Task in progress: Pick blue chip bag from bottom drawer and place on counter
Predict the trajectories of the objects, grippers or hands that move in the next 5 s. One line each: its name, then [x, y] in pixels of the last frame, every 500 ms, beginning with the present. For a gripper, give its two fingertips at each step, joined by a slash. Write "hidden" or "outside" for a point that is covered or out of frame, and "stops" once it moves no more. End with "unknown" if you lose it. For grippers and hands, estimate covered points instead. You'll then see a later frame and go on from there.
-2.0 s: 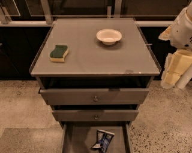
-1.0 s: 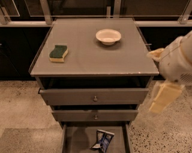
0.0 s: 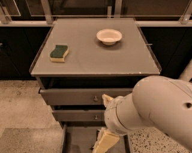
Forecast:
robot gripper with yellow fingers: [95, 152]/[103, 96] [98, 152]/[105, 107] [101, 152]/[108, 119] [103, 152]/[111, 127] [101, 152]/[110, 128] [104, 152]/[117, 128] [108, 152]/[126, 126] [105, 151]/[123, 127] [94, 151]/[113, 131] [93, 152]/[112, 133] [93, 152]/[111, 134]

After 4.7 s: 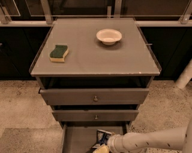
robot gripper with yellow fingers: [93, 152]/[112, 133] [92, 151]/[110, 135] [92, 150]/[109, 135] [92, 148]/[108, 135] [93, 145]/[107, 134] [93, 144]/[107, 134] [93, 145]/[106, 134] [94, 145]/[105, 135] [97, 143]/[103, 137] [99, 142]/[103, 138] [104, 141]/[107, 138]

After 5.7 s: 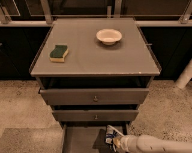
blue chip bag: [113, 137] [118, 139] [121, 138] [123, 136] [129, 121] [144, 104] [176, 91] [184, 85] [178, 82] [161, 61] [147, 48]
robot gripper with yellow fingers: [113, 140]/[116, 138] [118, 145]/[120, 142] [120, 144]/[123, 142] [123, 141]/[126, 139] [131, 126]/[134, 124] [149, 110]/[153, 107] [184, 98]/[188, 95] [190, 91]/[191, 88] [187, 87]/[191, 84] [171, 65]/[175, 61] [157, 51]/[161, 48]

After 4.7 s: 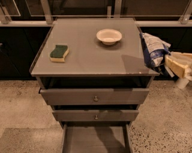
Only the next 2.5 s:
blue chip bag: [156, 53] [143, 45] [132, 46] [126, 52] [128, 56] [125, 59]
robot gripper with yellow fingers: [165, 57]/[169, 54] [152, 48]/[156, 45] [140, 48]/[144, 45] [132, 52]/[136, 49] [133, 56]/[136, 53] [128, 59]/[138, 51]

